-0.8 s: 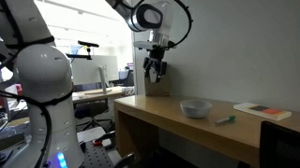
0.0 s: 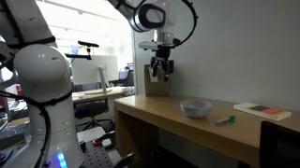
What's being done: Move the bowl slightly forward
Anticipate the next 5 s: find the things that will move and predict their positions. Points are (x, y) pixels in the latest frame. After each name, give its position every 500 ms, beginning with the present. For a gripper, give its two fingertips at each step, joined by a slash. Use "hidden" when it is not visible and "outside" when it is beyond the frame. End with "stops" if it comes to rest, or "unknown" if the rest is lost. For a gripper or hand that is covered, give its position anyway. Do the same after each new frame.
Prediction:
white bowl: (196, 109) (196, 109) (196, 109) (195, 108) (192, 107) (185, 101) (184, 98) (188, 98) (191, 101) stops
gripper: (166, 81)/(155, 77) (187, 93)/(175, 88) (200, 107)/(189, 98) (203, 116)/(195, 108) (201, 113)/(199, 111) (196, 104)/(196, 104) (194, 99)/(193, 99) (201, 100)/(200, 100) (202, 103)/(201, 102) (205, 96)/(197, 94) (206, 80)/(193, 79)

